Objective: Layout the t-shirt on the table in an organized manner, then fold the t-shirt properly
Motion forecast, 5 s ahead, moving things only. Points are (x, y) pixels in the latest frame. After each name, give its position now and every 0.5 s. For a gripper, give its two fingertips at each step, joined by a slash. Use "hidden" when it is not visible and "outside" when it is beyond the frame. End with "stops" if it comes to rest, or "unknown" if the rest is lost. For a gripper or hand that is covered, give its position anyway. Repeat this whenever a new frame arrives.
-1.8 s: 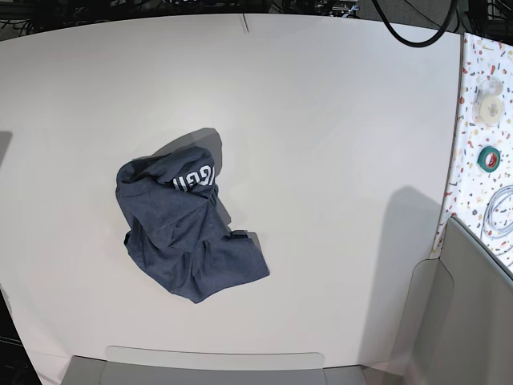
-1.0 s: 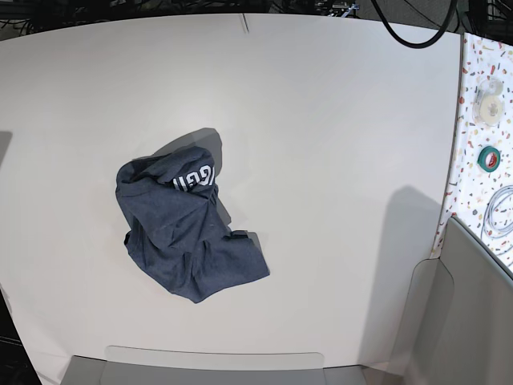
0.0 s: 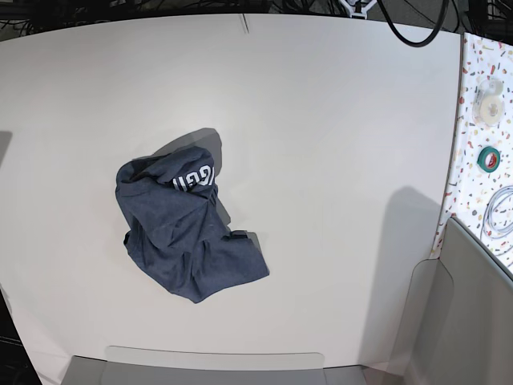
navy blue t-shirt: (184, 225) (184, 225) (184, 225) (184, 225) (184, 225) (184, 225) (184, 225) (184, 225) (184, 225) (186, 224) (203, 229)
robot's left gripper: outside (361, 17)/(360, 16) (360, 33)/(359, 33) (352, 86)/(351, 86) (270, 128)/(264, 125) (271, 145)/(257, 137) (254, 196)/(237, 183) (176, 212)/(161, 194) (189, 253)/(172, 239) (187, 218)/(171, 208) (231, 266)/(229, 266)
robot's right gripper: outside outside (98, 8)/(98, 8) (92, 70)/(92, 70) (80, 146)/(78, 146) (109, 191)/(97, 189) (64, 160)/(39, 148) (41, 117)/(18, 104) (55, 121)/(32, 108) (59, 125)/(36, 112) (67, 129)/(44, 116)

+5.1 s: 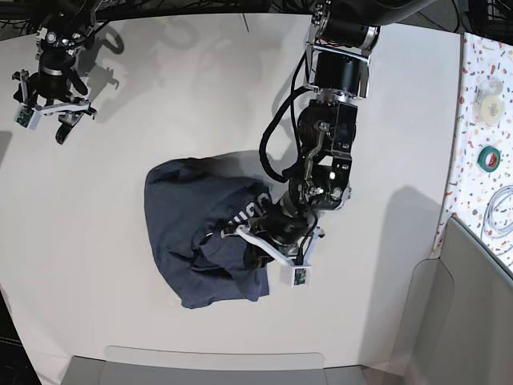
navy blue t-shirt: (207, 230) (220, 227) (221, 229) (221, 227) (221, 224) (222, 223) (223, 222) (225, 221) stops
robot's left gripper: (244, 264)/(242, 264) (277, 238)/(275, 239) (277, 249)/(275, 249) (258, 239)/(256, 239) (257, 238)/(255, 238) (257, 234)/(255, 234) (260, 235)/(257, 235) (260, 231)/(257, 231) (259, 225)/(257, 225) (244, 220)/(242, 219) (223, 204)/(221, 203)
robot's right gripper: (65, 134)/(42, 121) (69, 146)/(46, 132) (70, 140)/(47, 127) (143, 222)/(118, 212) (180, 292)/(169, 277) (229, 283)/(222, 266) (244, 294)/(235, 278) (251, 288)/(239, 274) (258, 271)/(245, 256) (251, 275)/(250, 274) (237, 283)/(236, 283)

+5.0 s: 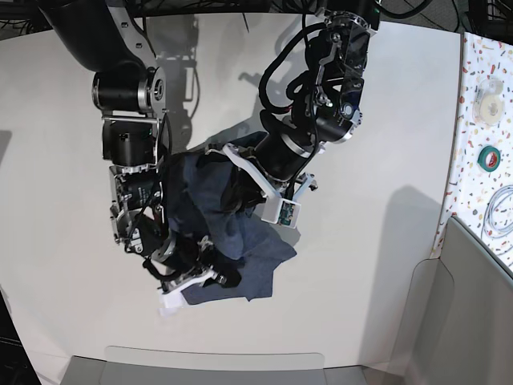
navy blue t-shirt: (224, 218) (227, 216) (227, 212) (220, 209) (219, 207) (228, 205) (239, 202) (243, 200) (221, 199) (200, 178) (200, 177)
robot's left gripper: (223, 204)/(221, 203) (223, 203)/(221, 202) (204, 194)/(202, 193) (190, 188)/(187, 187) (195, 182)/(192, 181) (214, 178)/(212, 177) (241, 174)/(239, 174) (259, 177)/(257, 176) (186, 144)/(184, 142) (151, 84)/(151, 81) (165, 84)/(164, 82)
robot's right gripper: (237, 283)/(236, 283) (262, 260)/(254, 254) (262, 251)/(253, 247) (242, 248)/(233, 245) (237, 238)/(227, 236) (257, 231)/(247, 230) (273, 212)/(264, 208) (288, 222)/(283, 219) (207, 268)/(207, 268) (136, 234)/(136, 234) (233, 215)/(222, 214)

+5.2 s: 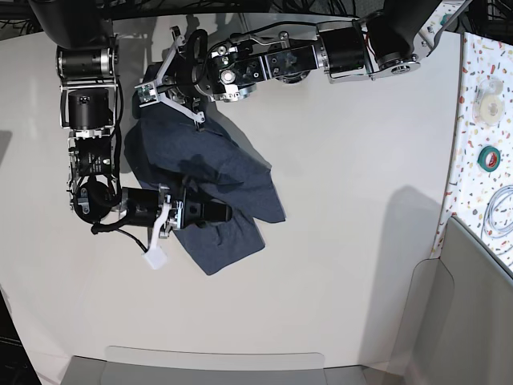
navy blue t-shirt: (200, 176) (203, 179) (206, 182) (198, 182) (176, 181) (133, 177) (115, 171) (117, 170) (119, 169) (120, 167) (138, 180)
robot's left gripper: (165, 86)/(164, 84) (168, 98)/(168, 96) (171, 97)/(171, 95) (171, 97)/(170, 95) (153, 113)/(152, 111) (115, 99)/(109, 78) (127, 107)/(118, 86) (119, 128)/(107, 106) (126, 178)/(114, 156) (129, 149)/(127, 144) (168, 217)/(166, 215)
robot's right gripper: (229, 208)/(219, 210) (215, 153)/(203, 159) (179, 169)/(167, 174) (175, 168)/(175, 169) (91, 203)/(91, 203) (43, 188)/(42, 187) (29, 172)/(29, 172) (45, 169)/(44, 169) (54, 169)/(54, 169) (62, 168)/(62, 168) (68, 199)/(67, 199)

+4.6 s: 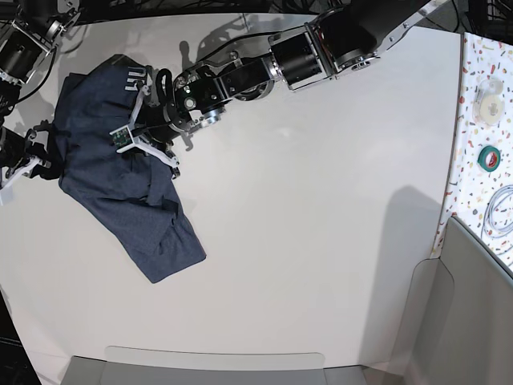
navy blue t-shirt: (120, 166) (144, 185) (168, 203) (169, 186) (163, 173) (155, 174) (153, 175) (156, 174) stops
robot's left gripper: (128, 152)/(127, 150) (178, 201)/(177, 200) (230, 206)/(228, 205) (237, 115)/(235, 114) (217, 63)/(216, 61) (237, 93)/(217, 73) (304, 164)/(277, 151) (302, 154)/(276, 142) (298, 153)/(275, 142) (300, 146)/(278, 135) (301, 142)/(279, 132)
robot's right gripper: (62, 169)/(61, 169) (67, 209)/(67, 209) (62, 223)/(61, 223) (74, 218)/(73, 217) (76, 229)/(76, 229) (66, 247)/(66, 247) (51, 246)/(47, 240) (66, 176)/(65, 161) (100, 183)/(100, 183) (125, 152)/(125, 152) (102, 114)/(102, 114)

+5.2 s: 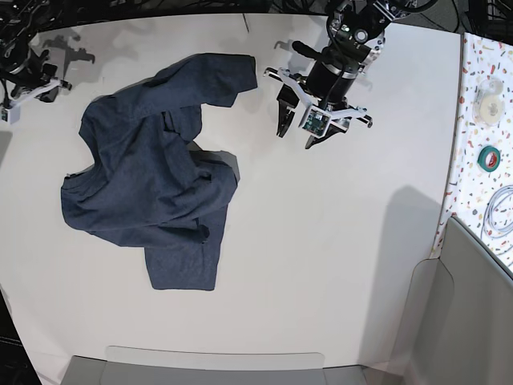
navy blue t-shirt: (157, 172) (157, 172) (155, 171) (151, 170) (148, 169) (116, 151) (107, 145) stops
robot's left gripper: (301, 142)/(279, 132) (295, 143)/(283, 138) (291, 156)/(283, 152) (317, 193)/(300, 190) (314, 177)/(299, 175) (317, 178)/(302, 176) (281, 228)/(261, 233) (243, 232)/(226, 241) (212, 230)/(192, 234) (208, 210)/(190, 213) (196, 202)/(193, 202)
robot's right gripper: (61, 93)/(61, 93) (97, 136)/(97, 136) (68, 103)/(68, 103) (50, 109)/(50, 109) (92, 123)/(92, 123) (27, 92)/(27, 92) (17, 101)/(17, 101) (17, 106)/(17, 106) (17, 105)/(17, 105) (17, 108)/(17, 108) (17, 111)/(17, 111)

